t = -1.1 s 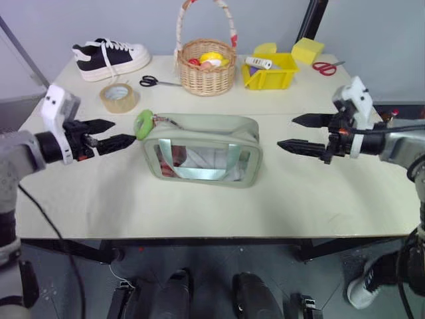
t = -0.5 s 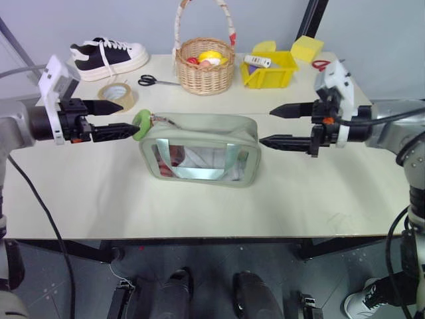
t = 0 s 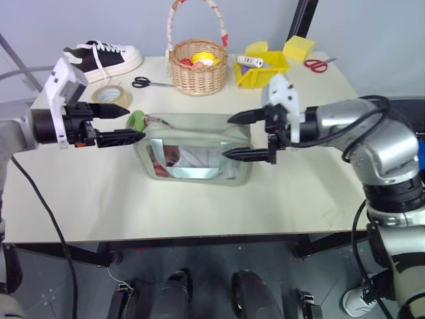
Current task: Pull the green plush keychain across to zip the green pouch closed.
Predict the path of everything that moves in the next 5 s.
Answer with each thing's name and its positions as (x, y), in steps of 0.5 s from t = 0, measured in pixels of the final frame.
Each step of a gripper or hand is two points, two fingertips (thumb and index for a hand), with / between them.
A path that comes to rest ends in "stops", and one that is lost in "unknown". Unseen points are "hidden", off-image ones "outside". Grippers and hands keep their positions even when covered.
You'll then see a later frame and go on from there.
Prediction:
green pouch with clear window: (193, 149) (203, 150) (202, 150) stops
green plush keychain: (137, 122) (141, 131) (144, 129) (146, 128) (147, 119) (147, 101) (155, 113) (155, 115) (155, 116) (156, 109) (165, 109)
left gripper: (130, 112)/(146, 135) (106, 119)/(125, 136) (108, 120)/(122, 129) (122, 116)/(129, 120) (136, 111)/(139, 113) (136, 86)/(138, 88) (146, 86)/(151, 91) (140, 93)/(151, 103) (135, 101)/(151, 114) (150, 101)/(160, 112) (161, 105)/(163, 112)
right gripper: (227, 121)/(221, 154) (238, 138)/(235, 146) (238, 139)/(235, 146) (236, 139)/(233, 147) (235, 139)/(232, 146) stops
human hand: outside (406, 121)/(400, 118) outside outside (422, 143)/(417, 143) (423, 152)/(420, 150) outside outside (383, 99)/(375, 101) (382, 103)/(375, 107) (396, 112)/(389, 116)

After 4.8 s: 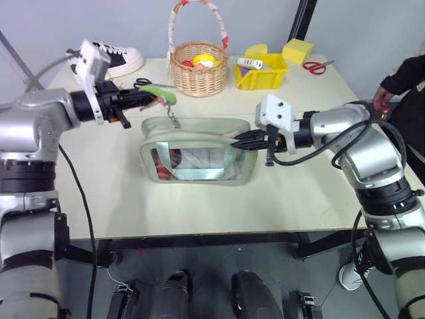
green plush keychain: (158, 96) (175, 128) (171, 126) (171, 129) (172, 129) (173, 126) (171, 123) (172, 123) (172, 122) (235, 114) (268, 139)
left gripper: (155, 94)/(157, 98) (170, 123)/(173, 132) (144, 109)/(150, 136) (136, 122)/(143, 143) (135, 121)/(142, 143) (142, 135)/(147, 147) (145, 144)/(149, 150) (146, 144)/(149, 150) (146, 144)/(149, 150) (148, 144)/(151, 151) (150, 144)/(153, 151)
right gripper: (233, 138)/(230, 145) (233, 138)/(230, 145) (230, 136)/(227, 144) (229, 136)/(226, 144) (230, 136)/(226, 145) (230, 136)/(226, 147) (234, 122)/(232, 154) (178, 89)/(171, 120) (171, 110)/(167, 122) (235, 106)/(230, 113) (264, 131)/(261, 137)
human hand: (386, 107)/(378, 111) (412, 120)/(406, 123) (410, 110)/(403, 114) (398, 74)/(390, 78) (388, 13)/(379, 17) outside outside outside outside outside (404, 92)/(394, 88)

